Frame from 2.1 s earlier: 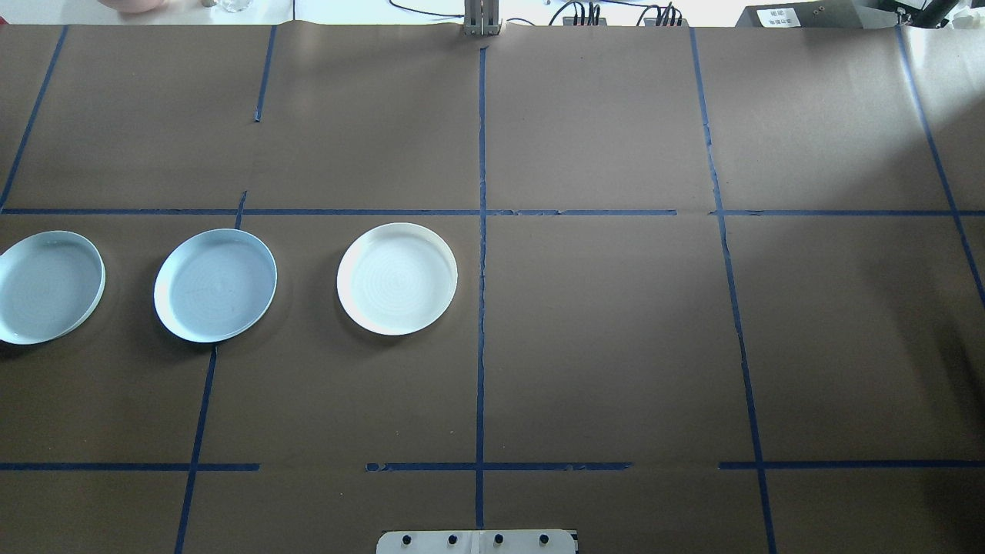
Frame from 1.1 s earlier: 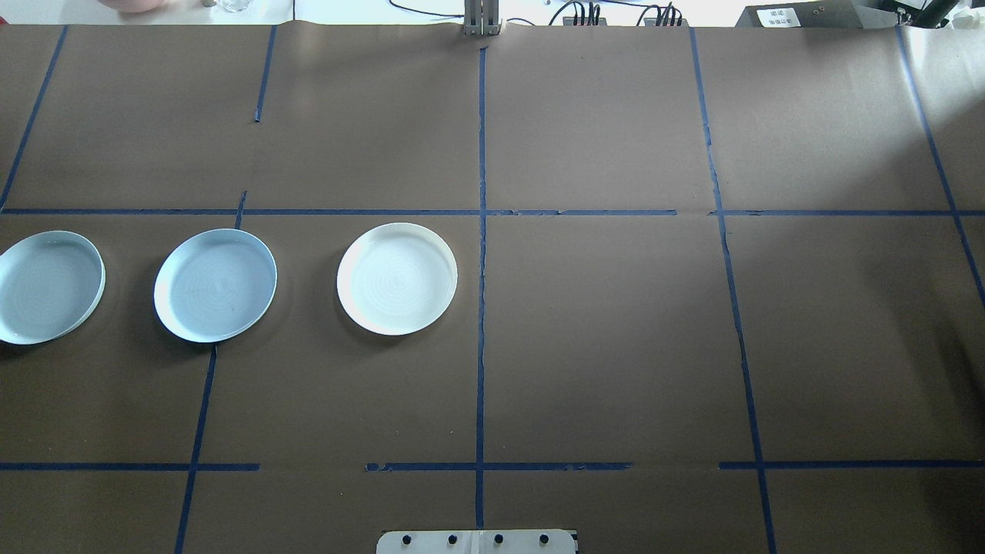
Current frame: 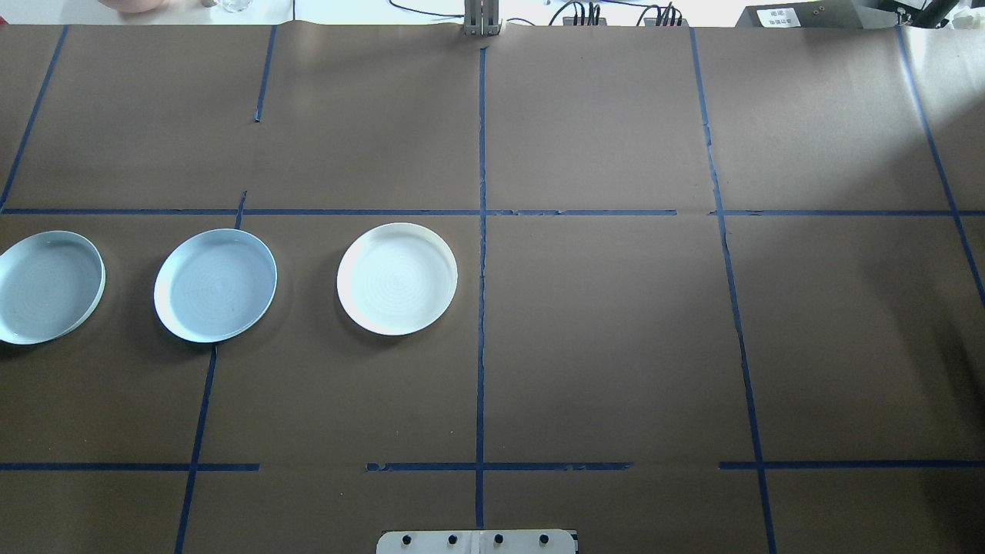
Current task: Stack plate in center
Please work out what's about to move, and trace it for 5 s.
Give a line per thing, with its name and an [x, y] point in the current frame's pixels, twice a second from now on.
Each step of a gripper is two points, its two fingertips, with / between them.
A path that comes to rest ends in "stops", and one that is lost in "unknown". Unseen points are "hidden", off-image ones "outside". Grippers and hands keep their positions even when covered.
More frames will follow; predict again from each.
light blue plate: [46, 286] [46, 286] [46, 286] [48, 286] [53, 287] [59, 301] [89, 287] [160, 270] [206, 269] [212, 274] [215, 282]
gripper: outside outside outside [9, 291]/[0, 300] [7, 290]/[1, 296] [6, 301]/[2, 305] [36, 291]/[32, 294] [107, 277]/[103, 280] [154, 275]/[149, 278] [159, 279]/[154, 282] [160, 279]/[153, 286]

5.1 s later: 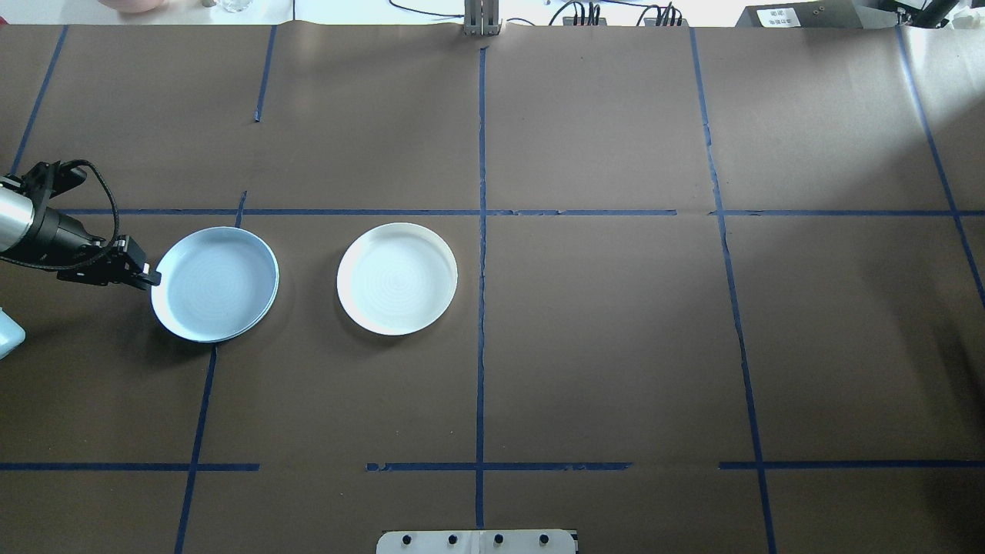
white plate: [397, 279] [397, 279] [397, 279] [397, 279] [397, 279] [397, 279] [397, 279] [397, 279] [399, 278] [403, 273] [368, 251]
gripper: [160, 279]/[152, 286] [179, 268]/[137, 286] [239, 260]/[194, 286] [329, 279]/[279, 306] [364, 284]/[312, 311] [371, 281]/[322, 301] [371, 274]/[329, 291] [367, 280]/[340, 292] [359, 285]/[352, 288] [352, 282]/[347, 285] [312, 260]/[307, 263]

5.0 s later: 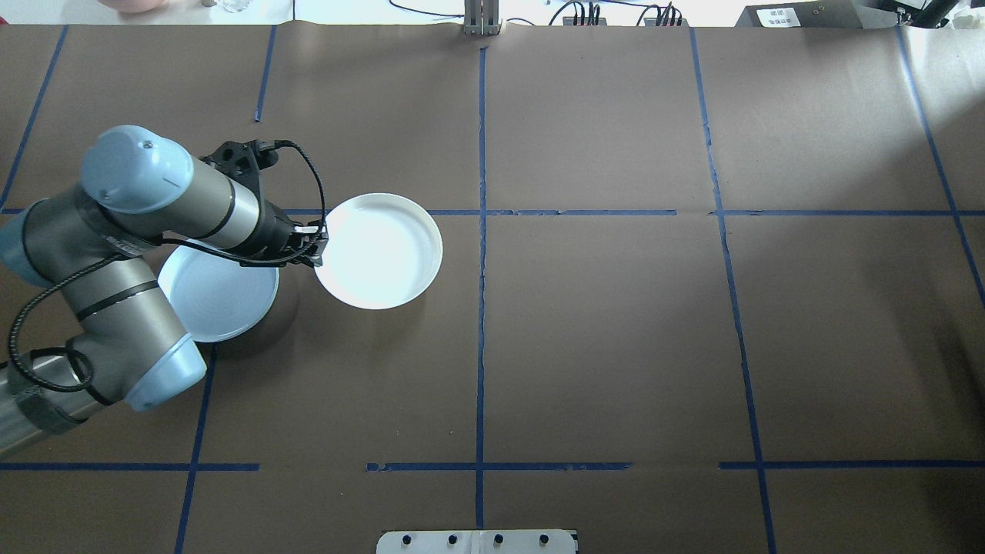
white plate: [377, 251] [267, 255] [192, 279] [186, 277] [198, 271] [202, 271] [209, 266] [207, 270] [208, 275] [215, 282] [216, 283]
gripper: [322, 260]/[317, 263] [207, 259]/[203, 262] [132, 280]/[127, 283] [127, 280]/[122, 283] [139, 274]/[135, 277] [145, 274]/[140, 277] [152, 270]/[148, 273] [152, 273]/[147, 277] [154, 274]/[141, 280] [164, 270]/[122, 283] [130, 249]/[84, 261]

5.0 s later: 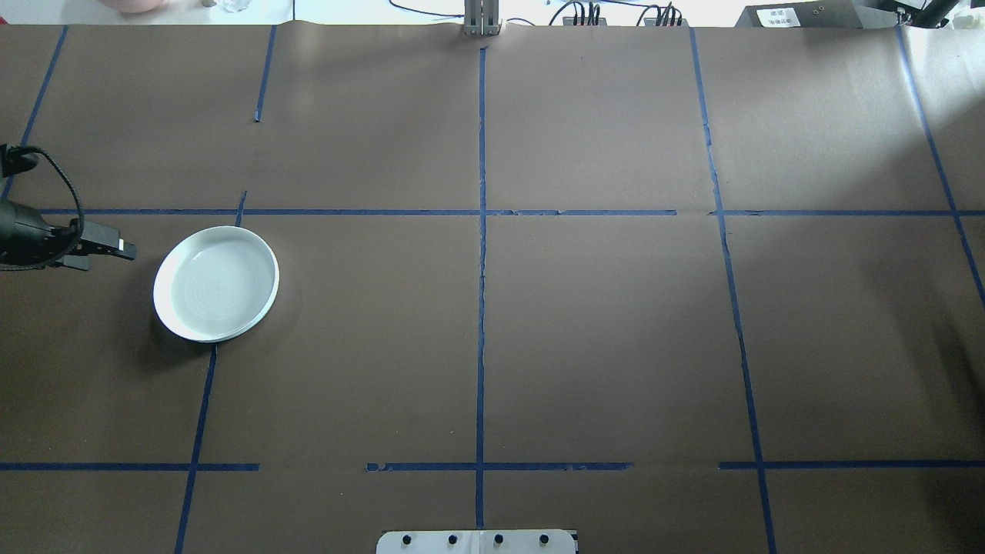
gripper: [135, 251]/[89, 263] [85, 234]/[35, 245] outside outside outside outside outside outside outside outside outside

